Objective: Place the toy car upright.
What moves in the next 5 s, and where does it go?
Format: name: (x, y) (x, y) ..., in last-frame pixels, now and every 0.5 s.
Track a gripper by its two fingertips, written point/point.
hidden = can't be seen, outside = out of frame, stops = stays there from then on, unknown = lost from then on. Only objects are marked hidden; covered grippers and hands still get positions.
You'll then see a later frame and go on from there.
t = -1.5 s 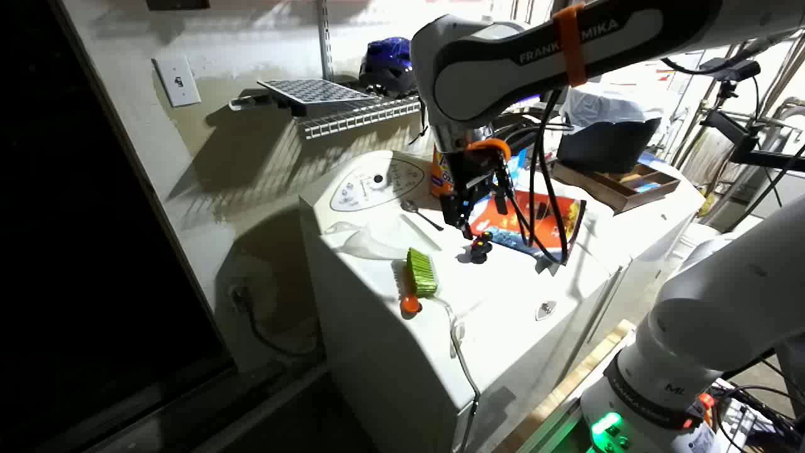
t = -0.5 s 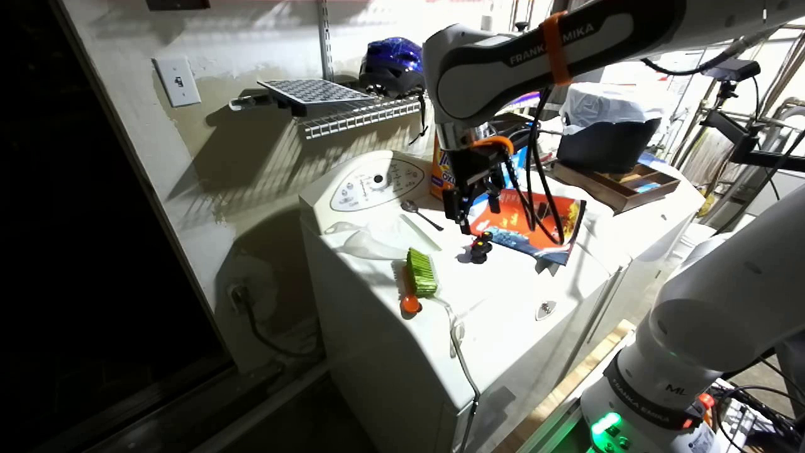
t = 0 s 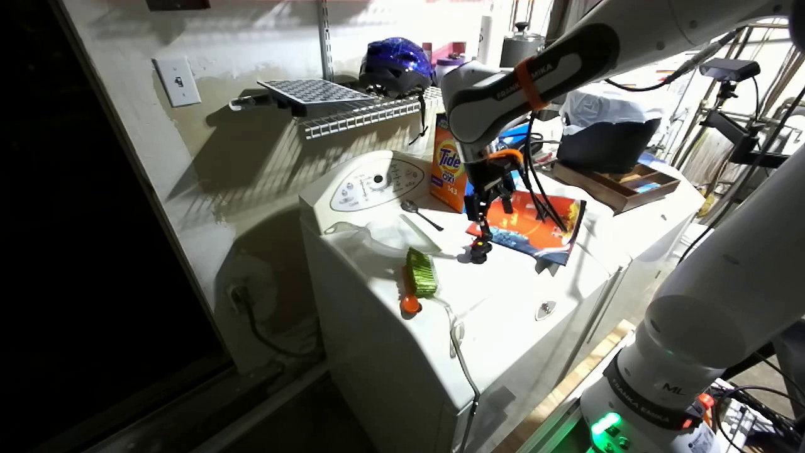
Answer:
gripper: (509, 213)/(488, 231) (502, 218)/(481, 235) (496, 222)/(476, 238) (492, 225)/(472, 242) (491, 226)/(472, 242) (492, 222)/(473, 238) (508, 224)/(485, 241) (508, 224)/(481, 239) (503, 228)/(474, 240) (511, 230)/(481, 243) (510, 234)/(479, 247)

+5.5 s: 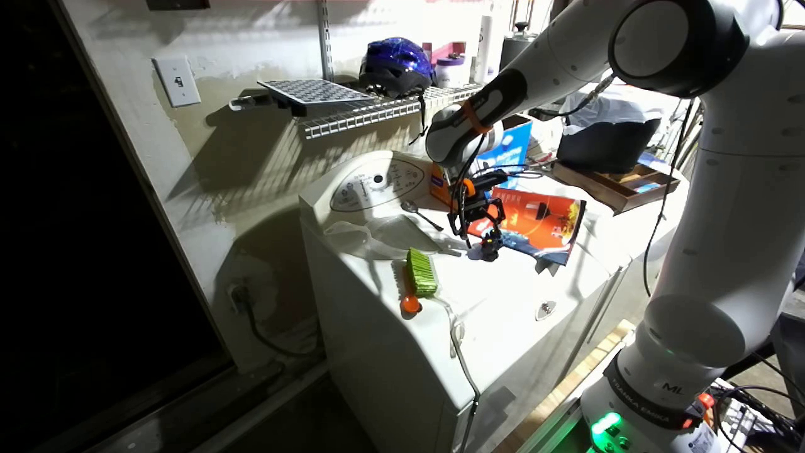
black toy car: (491, 245) (491, 245) (483, 240) (475, 232) (472, 235) (468, 239) (467, 243) (467, 247) (467, 252) (460, 253) (450, 254)
gripper: (499, 237)/(472, 247) (499, 240)/(474, 250) (493, 242)/(479, 248) (478, 230)/(463, 234) (471, 238)/(457, 238) (474, 244)/(461, 242) (474, 248)/(463, 244) (477, 256)/(467, 250) (479, 256)/(467, 249) (494, 253)/(473, 242) (491, 245)/(467, 233)

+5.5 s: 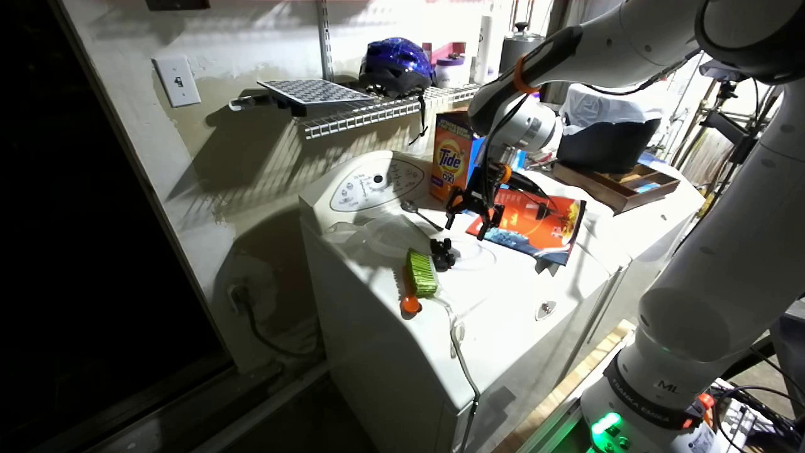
black toy car: (441, 254) (441, 254) (441, 254) (441, 254) (441, 254) (443, 254) (444, 253) (446, 252) (448, 249) (450, 245) (453, 241)
white brush with green bristles: (433, 291) (433, 291) (433, 291) (433, 291) (433, 291) (431, 290) (429, 290) (426, 287) (423, 282) stops
gripper: (480, 240)/(451, 231) (470, 241)/(438, 239) (458, 240)/(426, 241) (455, 248)/(423, 253) (456, 249)/(425, 257) (452, 247)/(422, 254) (453, 251)/(423, 258) (454, 247)/(428, 252) (455, 246)/(430, 250) (452, 244)/(433, 246) (455, 236)/(435, 238)

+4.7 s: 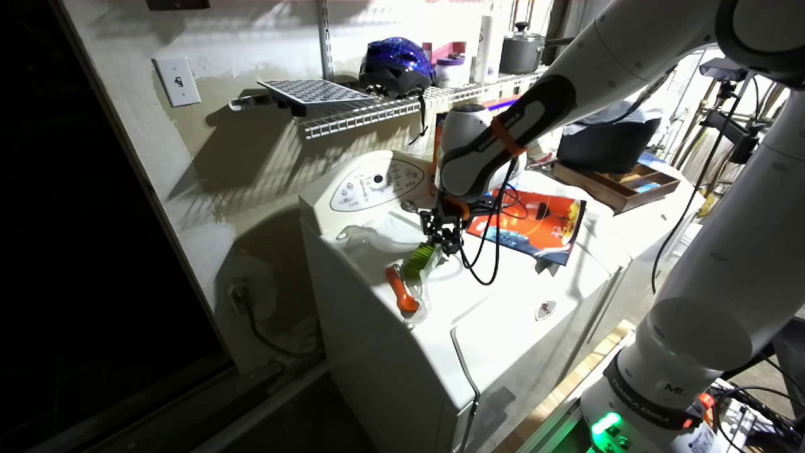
black toy car: (450, 243) (454, 241) (458, 249) (459, 253) (459, 253) (459, 253) (460, 250) (468, 240) (485, 232) (504, 224) (522, 216)
gripper: (452, 241)/(433, 244) (457, 238)/(437, 241) (464, 247)/(441, 249) (469, 245)/(437, 246) (471, 242)/(440, 244) (473, 240)/(442, 243) (468, 238)/(448, 240) (475, 226)/(455, 227) (498, 228)/(478, 227) (514, 211)/(494, 209) (536, 206)/(515, 204)

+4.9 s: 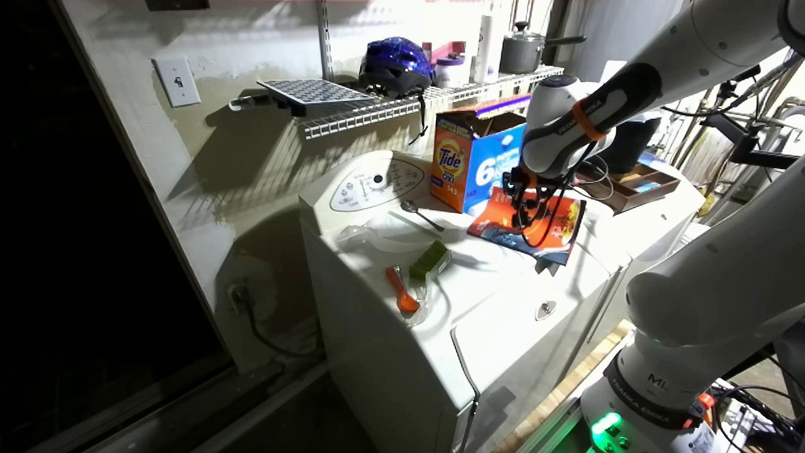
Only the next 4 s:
black toy car: (522, 215) (524, 223) (513, 224) (508, 227) (498, 240) (487, 245) (484, 248) stops
gripper: (534, 205)/(514, 203) (534, 211)/(513, 210) (523, 214)/(502, 213) (519, 230)/(498, 229) (511, 250)/(490, 249) (495, 254)/(473, 252) (496, 256)/(465, 253) (497, 230)/(463, 226) (504, 213)/(469, 210)

